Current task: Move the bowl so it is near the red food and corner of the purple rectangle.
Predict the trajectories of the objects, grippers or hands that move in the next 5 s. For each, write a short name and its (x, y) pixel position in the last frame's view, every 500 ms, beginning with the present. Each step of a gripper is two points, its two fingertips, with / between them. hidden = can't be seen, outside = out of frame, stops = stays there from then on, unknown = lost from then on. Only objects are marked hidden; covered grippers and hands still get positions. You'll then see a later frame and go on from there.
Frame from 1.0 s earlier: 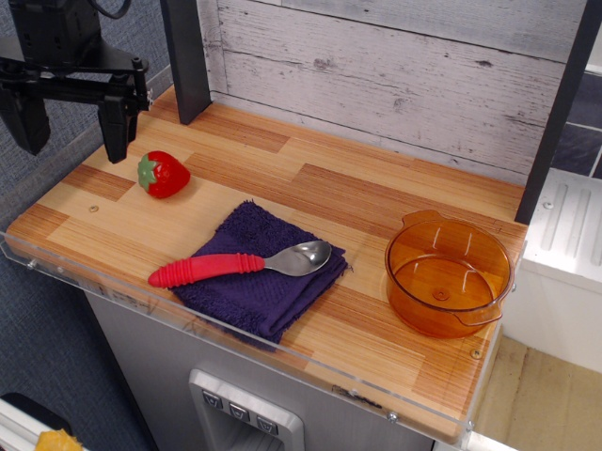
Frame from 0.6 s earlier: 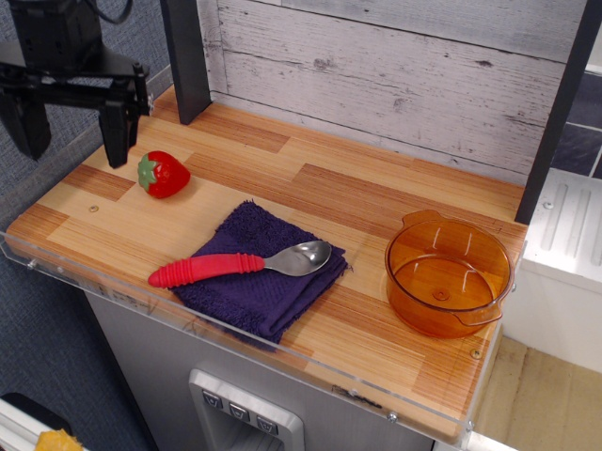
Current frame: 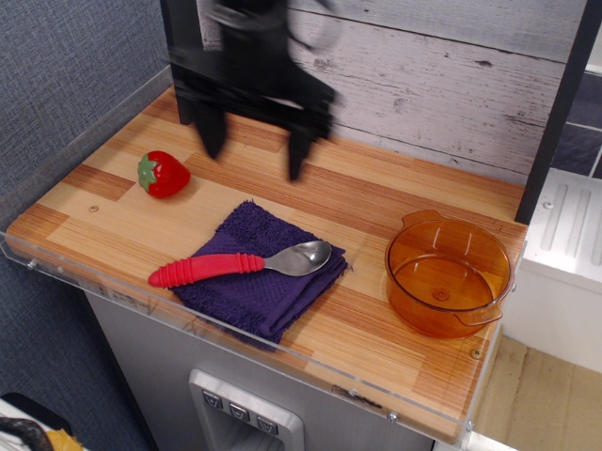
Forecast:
orange transparent bowl: (449, 276) (449, 276) (449, 276) (449, 276) (450, 276) (451, 275) (452, 255) (427, 209) (348, 166) (321, 160) (305, 156)
black robot gripper: (214, 157)/(293, 179) (321, 189)/(394, 218) (355, 221)/(416, 251) (370, 241)/(417, 266) (384, 249)/(409, 262) (389, 251)/(405, 260) (386, 236)/(402, 243) (360, 199)/(376, 203) (289, 163)/(303, 164) (264, 157)/(278, 159) (250, 154)/(264, 156)

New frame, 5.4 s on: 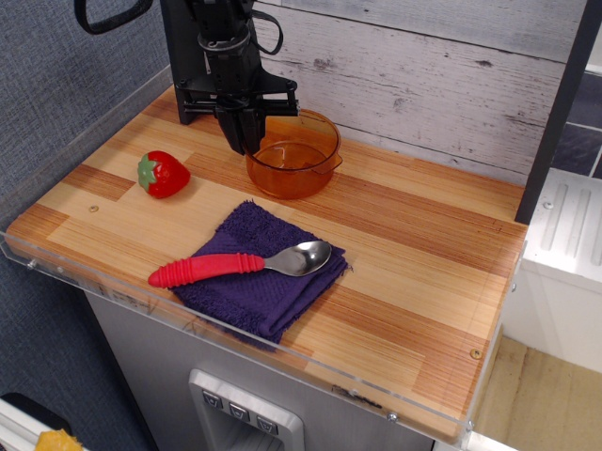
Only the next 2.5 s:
black robot gripper: (239, 152)/(253, 154) (225, 138)/(260, 141) (211, 124)/(266, 128) (256, 115)/(323, 127) (358, 119)/(426, 148) (411, 146)/(481, 179)

